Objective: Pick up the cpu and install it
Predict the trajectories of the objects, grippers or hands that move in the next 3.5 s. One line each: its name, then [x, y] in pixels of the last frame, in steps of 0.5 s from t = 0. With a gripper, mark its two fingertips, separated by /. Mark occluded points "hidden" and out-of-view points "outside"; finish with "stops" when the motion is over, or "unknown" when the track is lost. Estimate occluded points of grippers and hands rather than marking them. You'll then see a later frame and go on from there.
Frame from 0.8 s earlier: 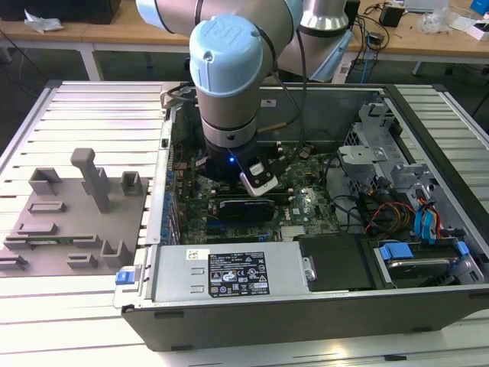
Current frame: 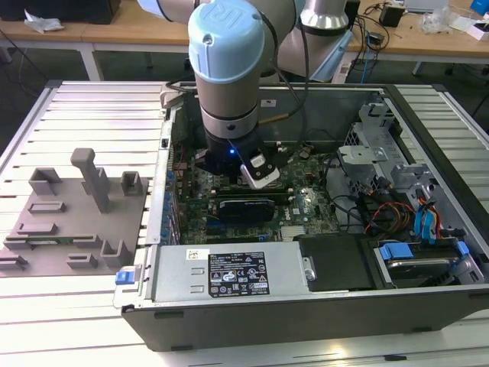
gripper: [235, 189]/[234, 189] [235, 187]/[234, 187] [238, 187]/[237, 187] [245, 187]/[245, 187] [252, 186]/[251, 186] [254, 185]/[254, 185] [257, 183]/[257, 183] [258, 174]/[258, 174]

